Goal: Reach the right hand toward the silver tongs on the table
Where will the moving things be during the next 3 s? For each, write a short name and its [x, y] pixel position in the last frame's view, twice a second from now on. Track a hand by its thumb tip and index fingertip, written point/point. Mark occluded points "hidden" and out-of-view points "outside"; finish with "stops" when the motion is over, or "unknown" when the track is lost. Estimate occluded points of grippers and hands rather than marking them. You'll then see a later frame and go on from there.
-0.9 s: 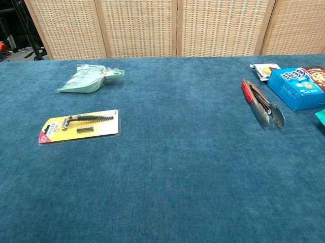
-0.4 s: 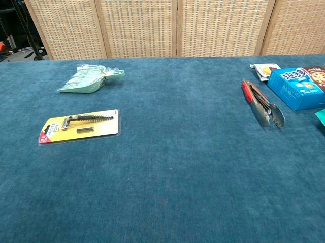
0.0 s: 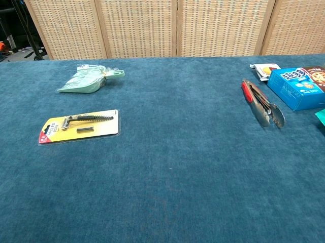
right robot hand: outside outside outside [321, 98]/[298, 56] [292, 111]/[271, 79] [289, 123]/[268, 96] [284, 133]/[263, 105]

